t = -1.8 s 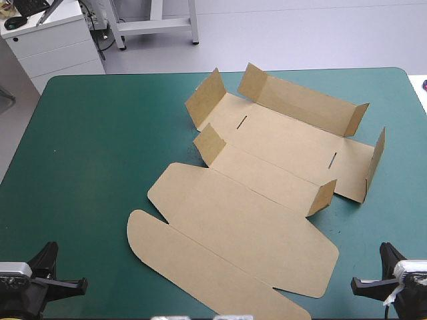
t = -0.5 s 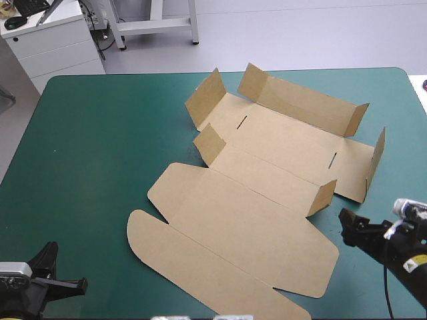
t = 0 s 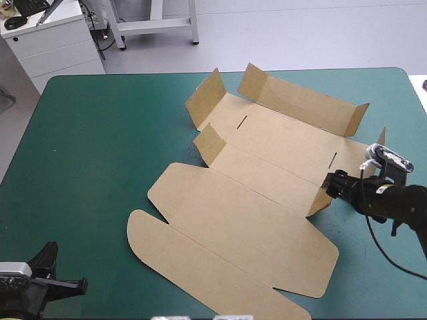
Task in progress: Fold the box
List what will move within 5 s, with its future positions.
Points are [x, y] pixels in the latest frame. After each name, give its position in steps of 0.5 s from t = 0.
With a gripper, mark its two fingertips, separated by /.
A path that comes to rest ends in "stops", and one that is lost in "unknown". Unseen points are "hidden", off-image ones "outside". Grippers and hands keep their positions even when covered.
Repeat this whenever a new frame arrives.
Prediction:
brown cardboard box: [259, 193] [259, 193] [257, 193] [246, 194] [233, 196] [227, 219] [234, 216] stops
left gripper: [50, 243]/[55, 243] [50, 243]/[55, 243] [50, 243]/[55, 243] [50, 243]/[55, 243] [50, 243]/[55, 243] [50, 243]/[55, 243] [50, 243]/[55, 243] [50, 242]/[55, 242] [46, 242]/[58, 241] [28, 241]/[76, 240] [51, 226]/[95, 234]
right gripper: [327, 187]/[337, 193] [303, 187]/[327, 205] [314, 201]/[319, 204] [297, 177]/[302, 178] [276, 155]/[280, 155] [245, 153]/[246, 149] [234, 153]/[234, 149] [229, 153]/[231, 141] [230, 127]/[244, 117] [277, 105]/[297, 105] [303, 147]/[320, 147]

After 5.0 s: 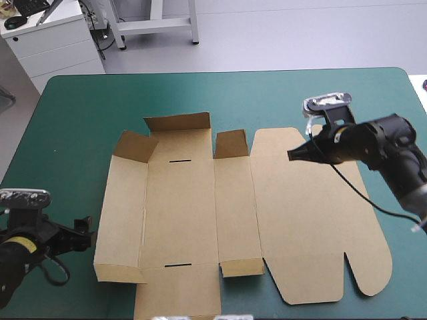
brown cardboard box: [236, 214] [236, 214] [236, 214] [236, 214] [237, 214] [234, 211] [219, 204] [222, 209] [234, 218] [230, 223] [226, 229]
left gripper: [52, 225]/[95, 234] [86, 216]/[113, 224] [102, 222]/[116, 224] [116, 230]/[130, 231] [122, 239]/[132, 242] [118, 226]/[125, 228] [102, 195]/[107, 198] [115, 166]/[118, 169] [144, 144]/[145, 148] [167, 135]/[167, 140] [181, 142]/[182, 146]
right gripper: [304, 148]/[320, 148] [338, 213]/[346, 213] [352, 233]/[358, 233] [356, 238]/[361, 238] [356, 239]/[362, 239] [358, 247]/[364, 247] [359, 250]/[365, 250] stops

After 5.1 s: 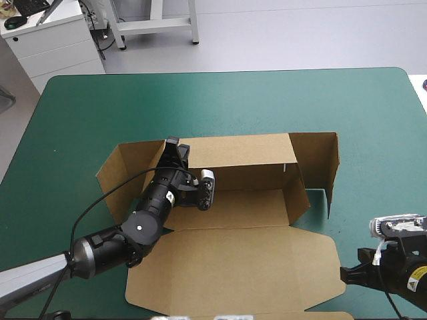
brown cardboard box: [227, 231] [234, 236] [236, 237] [236, 237] [236, 237] [236, 237] [235, 238] stops
left gripper: [183, 145]/[185, 150] [191, 154]/[192, 159] [193, 157]/[194, 161] stops
right gripper: [359, 250]/[364, 250] [356, 245]/[361, 245] [344, 203]/[350, 203] [334, 149]/[339, 150] [338, 131]/[342, 131] [336, 157]/[340, 158] [336, 186]/[340, 187] [323, 202]/[327, 204] [309, 197]/[312, 201] [297, 204]/[300, 208] [289, 209]/[293, 210]

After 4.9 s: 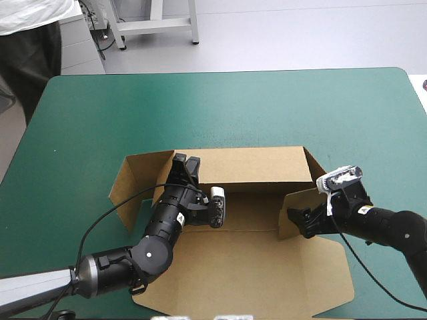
brown cardboard box: [234, 238] [230, 237] [228, 235] [232, 228] [230, 210] [238, 199] [237, 202] [236, 206] [236, 210] [239, 217] [243, 224]
left gripper: [194, 157]/[195, 162] [193, 157]/[194, 161] [193, 153]/[193, 166] [198, 150]/[197, 179] [207, 158]/[205, 188] [205, 171]/[204, 192] [162, 163]/[161, 178] [117, 154]/[117, 163] [79, 146]/[79, 150] stops
right gripper: [288, 211]/[291, 214] [291, 201]/[300, 200] [294, 191]/[304, 189] [294, 179]/[299, 177] [285, 153]/[290, 151] [291, 143]/[297, 141] [291, 144]/[296, 142] [290, 146]/[295, 144] [289, 148]/[295, 146] [292, 153]/[297, 152] [295, 157]/[300, 157]

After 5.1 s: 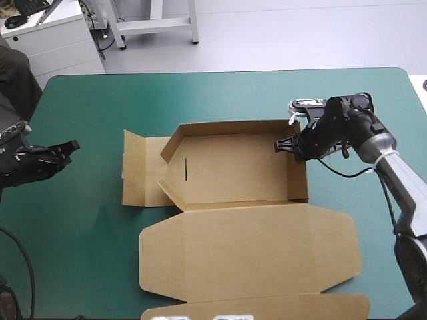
brown cardboard box: [244, 226] [247, 225] [250, 225] [250, 225] [250, 225] [248, 225] [236, 206] [223, 190] [226, 189] [239, 189] [253, 189]
left gripper: [79, 144]/[79, 147] [78, 143]/[78, 147] [78, 143]/[78, 146] [79, 142]/[79, 145] [79, 145]/[79, 148] [80, 145]/[80, 149] [80, 146]/[80, 149] [83, 153]/[83, 156] [98, 154]/[98, 157] [124, 140]/[124, 144] [151, 126]/[151, 131]
right gripper: [296, 159]/[301, 159] [288, 146]/[295, 146] [282, 133]/[289, 133] [286, 127]/[295, 127] [281, 157]/[310, 154] [288, 155]/[300, 154] [294, 137]/[299, 137] [295, 123]/[301, 123] [298, 121]/[304, 121] [305, 119]/[311, 119] [313, 117]/[318, 117]

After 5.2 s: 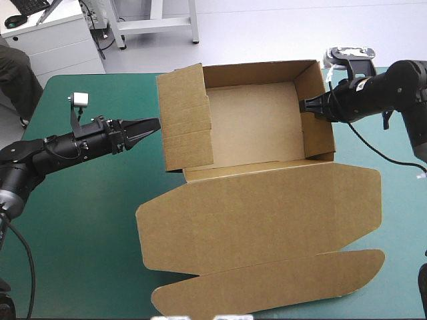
brown cardboard box: [257, 189] [260, 190] [249, 188] [226, 181] [226, 176] [222, 176] [219, 187] [221, 202] [222, 212] [225, 215] [229, 216]
left gripper: [159, 122]/[159, 127] [184, 129]/[184, 134] [180, 136]/[180, 141] [173, 132]/[173, 137] [172, 133]/[177, 133] [157, 130]/[167, 127] [157, 131]/[165, 131] [164, 140]/[171, 142] [170, 149]/[176, 150] [174, 154]/[180, 156] [176, 157]/[182, 158]
right gripper: [315, 117]/[320, 117] [312, 119]/[318, 118] [296, 116]/[301, 116] [277, 111]/[282, 110] [280, 110]/[285, 110] [283, 114]/[288, 113] [283, 125]/[289, 125] [283, 139]/[288, 139] [282, 151]/[288, 151] [284, 153]/[289, 153] [286, 153]/[291, 153]

